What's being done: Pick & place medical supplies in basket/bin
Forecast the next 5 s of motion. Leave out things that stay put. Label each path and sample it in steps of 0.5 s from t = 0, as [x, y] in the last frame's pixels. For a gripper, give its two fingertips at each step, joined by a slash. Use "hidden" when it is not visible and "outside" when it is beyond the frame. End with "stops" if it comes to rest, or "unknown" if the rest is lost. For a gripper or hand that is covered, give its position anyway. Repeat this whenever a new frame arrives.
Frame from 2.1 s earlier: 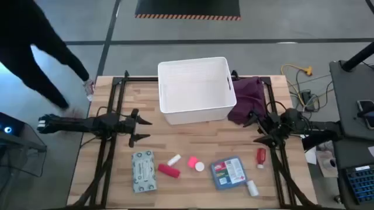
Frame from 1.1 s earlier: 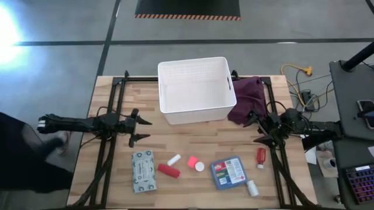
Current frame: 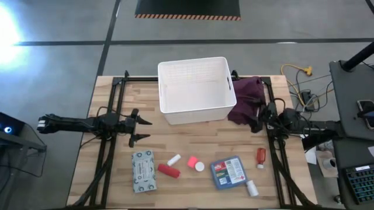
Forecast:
small red bottle with white cap: [261, 157] [261, 157] [261, 157] [261, 157] [261, 157] [261, 157] [261, 158] [254, 154] [224, 136] [217, 93] [206, 99]
robot's left gripper: [152, 125]/[151, 135] [152, 126]/[151, 129] [151, 136]/[148, 139] [150, 137]/[149, 140] [150, 137]/[149, 140] [150, 137]/[149, 140] [150, 137]/[149, 140] [150, 137]/[149, 140] [150, 137]/[149, 140] [150, 136]/[148, 139] [149, 140]/[146, 143]
robot's right gripper: [241, 113]/[242, 101] [239, 132]/[232, 129] [237, 158]/[244, 155] [226, 163]/[234, 158] [249, 162]/[263, 161] [254, 158]/[268, 158] [253, 157]/[266, 156] [250, 156]/[257, 156] [219, 131]/[223, 131] [211, 87]/[216, 87] [205, 85]/[215, 81]

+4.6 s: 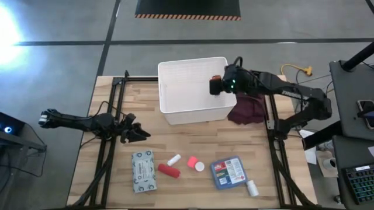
small red bottle with white cap: [216, 85] [203, 103] [196, 105] stops
white gauze roll: [174, 160] [174, 160] [174, 160] [174, 160] [174, 160] [174, 160] hidden hidden [178, 152] [184, 111] [185, 83]
robot's left gripper: [150, 136]/[148, 139] [149, 140]/[146, 143] [149, 139]/[145, 142] [150, 141]/[147, 142] [158, 142]/[161, 150] [168, 155]/[172, 164] [175, 153]/[180, 161] [170, 155]/[174, 162] [173, 156]/[174, 157] [188, 110]/[189, 112] [186, 77]/[192, 82]
robot's right gripper: [212, 84]/[217, 83] [205, 85]/[216, 79] [215, 119]/[223, 109] [212, 145]/[217, 132] [221, 146]/[229, 135] [226, 153]/[236, 143] [229, 155]/[238, 144] [228, 151]/[235, 139] [232, 147]/[242, 137] [243, 149]/[253, 138] [248, 149]/[256, 138]

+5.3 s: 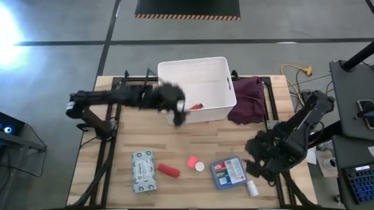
small red bottle with white cap: [196, 107] [198, 107] [199, 107] [200, 107] [200, 107] [200, 107] [200, 107] hidden hidden hidden [204, 109]
orange pill bottle with white cap: [199, 166] [199, 166] [199, 166] [199, 166] hidden hidden hidden hidden [196, 89] [198, 84] [198, 84]
robot's left gripper: [185, 99]/[190, 110] [169, 145]/[174, 156] [156, 156]/[160, 167] [150, 152]/[153, 162] [149, 151]/[152, 161] [149, 150]/[152, 161] [149, 149]/[153, 160] [150, 148]/[154, 158] [150, 149]/[154, 159] [158, 151]/[160, 162] [181, 149]/[187, 157]
robot's right gripper: [241, 161]/[246, 147] [216, 172]/[217, 157] [203, 174]/[205, 160] [196, 173]/[199, 160] [197, 173]/[200, 161] [198, 167]/[200, 159] [200, 146]/[204, 138] [202, 88]/[208, 84] [196, 91]/[204, 84] [215, 119]/[224, 107] [238, 145]/[250, 137]

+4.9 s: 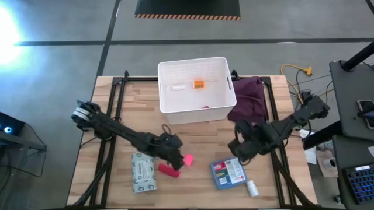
pink tape roll: [188, 159] hidden hidden hidden hidden [182, 112] [179, 112] [176, 112] stops
red bandage roll: [169, 170] [169, 170] [169, 170] [169, 170] [169, 170] [169, 170] [169, 170] [169, 170] [169, 170] [170, 168] [173, 138]
robot's left gripper: [179, 149]/[184, 157] [184, 154]/[192, 161] [186, 157]/[193, 163] [184, 156]/[188, 161] [190, 149]/[194, 154] [173, 86]/[178, 90] [166, 83]/[172, 93] [155, 147]/[151, 160] [166, 163]/[163, 175] [168, 166]/[166, 173] [175, 144]/[175, 146]
robot's right gripper: [235, 142]/[247, 134] [243, 153]/[255, 145] [244, 152]/[256, 145] [246, 150]/[257, 143] [246, 149]/[256, 142] [229, 145]/[238, 138] [219, 142]/[226, 133] [210, 158]/[214, 147] [213, 168]/[216, 155] [217, 172]/[221, 159] [223, 157]/[229, 145]

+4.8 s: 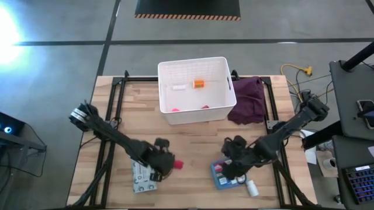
red bandage roll: [172, 163] [175, 99] [180, 80] [186, 93] [191, 105] [193, 110] stops
white pill bottle: [252, 188] [252, 188] [252, 188] [252, 188] [252, 188] hidden hidden [255, 179] [235, 113] [215, 101] hidden
robot's left gripper: [169, 161]/[169, 163] [178, 91]/[179, 94] [172, 80]/[178, 89] [177, 145]/[179, 152] [177, 150]/[179, 156] [172, 145]/[175, 151] [172, 145]/[175, 151] [171, 145]/[174, 151] [159, 142]/[163, 148] [145, 150]/[148, 156] [124, 157]/[133, 161]
robot's right gripper: [219, 164]/[224, 152] [223, 152]/[230, 141] [223, 155]/[230, 144] [253, 181]/[259, 170] [258, 192]/[268, 185] [252, 195]/[262, 189] [257, 196]/[264, 188] [255, 183]/[259, 179] [232, 117]/[236, 114] [214, 91]/[220, 87] [206, 96]/[216, 87]

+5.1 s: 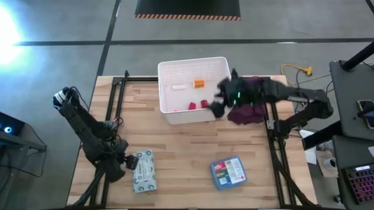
patterned flat packet: [144, 172] [145, 172] [158, 172] [161, 172] [164, 173] [169, 166] [179, 149] [191, 126] [206, 80] [201, 88] [197, 87]
robot's left gripper: [125, 161]/[133, 164] [133, 168]/[141, 170] [147, 166]/[154, 166] [149, 172]/[156, 173] [156, 170]/[161, 171] [159, 169]/[163, 169] [160, 167]/[164, 170] [157, 152]/[160, 161] [156, 142]/[160, 153] [150, 134]/[153, 144] [148, 134]/[151, 140]
robot's right gripper: [205, 107]/[214, 97] [199, 151]/[207, 140] [176, 173]/[183, 164] [167, 176]/[174, 171] [161, 176]/[168, 170] [161, 176]/[167, 169] [170, 173]/[172, 168] [190, 128]/[193, 123] [205, 83]/[210, 80] [197, 79]/[205, 74] [225, 110]/[234, 101]

